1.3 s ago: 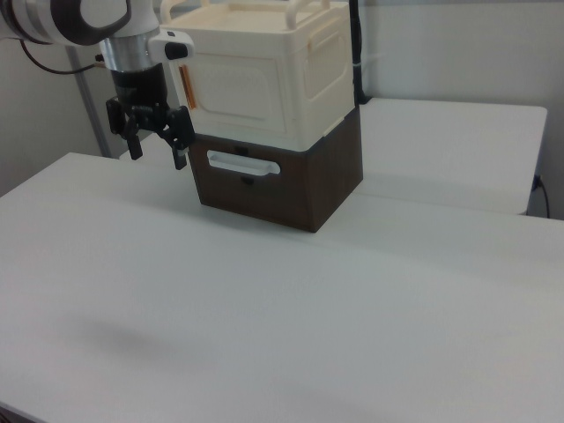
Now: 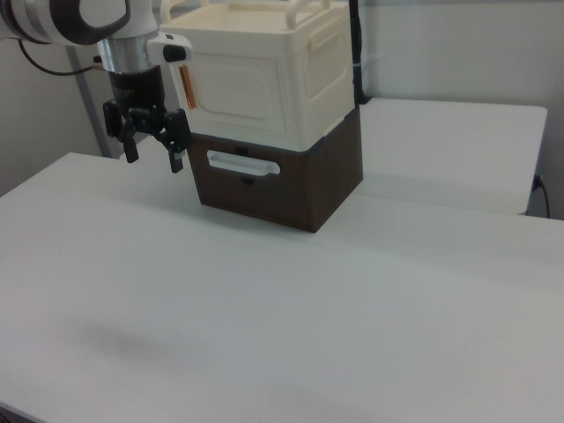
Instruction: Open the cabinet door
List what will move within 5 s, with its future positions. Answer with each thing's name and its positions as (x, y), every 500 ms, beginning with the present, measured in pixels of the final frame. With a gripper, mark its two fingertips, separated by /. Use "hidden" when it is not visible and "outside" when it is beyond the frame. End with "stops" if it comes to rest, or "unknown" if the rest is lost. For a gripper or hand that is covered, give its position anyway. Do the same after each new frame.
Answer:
gripper: (177, 170)/(137, 161) (177, 170)/(136, 161) (177, 174)/(137, 165) (190, 130)/(151, 126) (195, 96)/(161, 90) (204, 89)/(172, 82) (202, 80)/(175, 76) (195, 80)/(179, 77) (190, 79)/(183, 78) stops

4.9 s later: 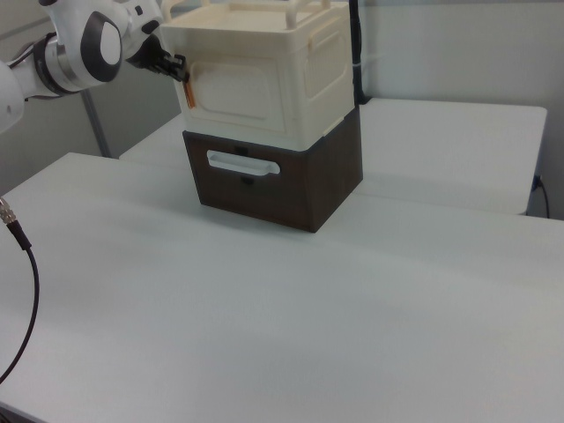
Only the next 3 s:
cream cabinet door with orange handle: (232, 91) (225, 97) (218, 104) (222, 110) (228, 117) (232, 122) (234, 123)
gripper: (187, 78)/(182, 78) (176, 84)/(171, 84) (168, 111)/(155, 110) (176, 135)/(138, 134) (155, 152)/(115, 147) (152, 157)/(112, 149) (164, 152)/(123, 144)

